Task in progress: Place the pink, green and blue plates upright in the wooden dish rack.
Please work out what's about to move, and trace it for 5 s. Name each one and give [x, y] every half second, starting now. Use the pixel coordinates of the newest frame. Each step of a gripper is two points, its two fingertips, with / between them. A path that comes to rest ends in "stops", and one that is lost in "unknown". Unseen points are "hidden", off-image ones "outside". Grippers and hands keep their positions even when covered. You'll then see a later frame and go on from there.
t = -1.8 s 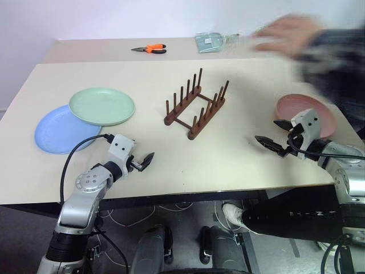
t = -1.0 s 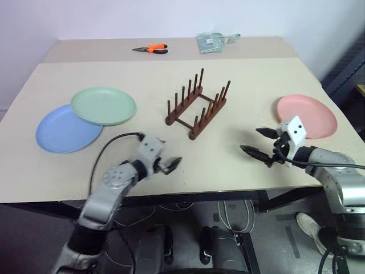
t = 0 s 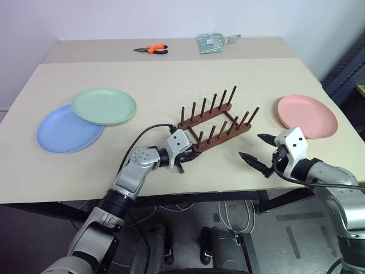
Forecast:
brown wooden dish rack: [216, 122] [214, 122] [212, 115] [210, 110] stops
pink plate: [306, 116] [306, 116] [304, 115] [301, 113] [303, 112] [291, 68] [261, 50] [250, 75] [247, 86] stops
green plate: [102, 107] [102, 107] [102, 107] [102, 107] [102, 107] [102, 107] [102, 107] [102, 107] [102, 107] [103, 106] [119, 98]
left gripper: [194, 146]/[202, 152] [185, 153]/[190, 159] [194, 145]/[197, 148] [186, 141]/[189, 143] [183, 142]/[187, 145] [177, 141]/[181, 146] [171, 138]/[176, 143] [169, 134]/[178, 142] [90, 93]/[114, 91] [76, 101]/[88, 98] [93, 99]/[98, 96]
right gripper: [257, 135]/[238, 152] [255, 143]/[248, 150] [246, 132]/[244, 135] [268, 124]/[263, 127] [283, 120]/[279, 124] [281, 74]/[277, 78] [266, 44]/[262, 46] [259, 50]/[255, 51] [292, 26]/[268, 39] [253, 49]/[230, 74] [215, 74]/[200, 98]

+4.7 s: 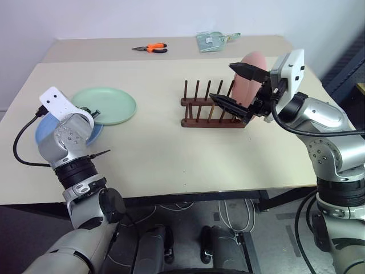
green plate: [103, 106] [130, 94] [156, 82] [194, 55] [218, 56] [219, 75] [217, 86] stops
blue plate: [68, 130] [68, 130] [68, 130] [68, 130] [64, 130] [63, 130] [64, 130] [67, 128] [107, 74] [149, 63] [168, 54]
left gripper: [80, 111]/[84, 108] [102, 91]/[107, 88] [125, 71]/[129, 68] [104, 77]/[121, 74] [118, 106]/[136, 108] [96, 120]/[115, 115] [18, 130]/[45, 108] [56, 150]/[60, 147] [72, 89]/[76, 84] [113, 79]/[118, 74] [54, 74]/[83, 55]
right gripper: [229, 64]/[209, 94] [205, 81]/[194, 100] [182, 97]/[179, 107] [194, 76]/[193, 80] [215, 61]/[211, 63] [224, 53]/[213, 63] [234, 21]/[207, 53] [194, 58]/[176, 96] [173, 85]/[165, 117] [156, 99]/[158, 111] [162, 87]/[161, 91]

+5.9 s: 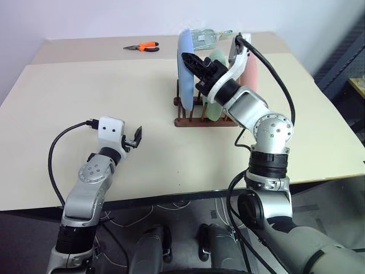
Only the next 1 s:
blue plate: [186, 70] [189, 83] [190, 86]
left gripper: [120, 123]/[141, 126] [122, 126]/[143, 129] [126, 134]/[145, 139]
right gripper: [185, 53]/[181, 54] [199, 57]/[186, 76] [276, 107]/[259, 120]

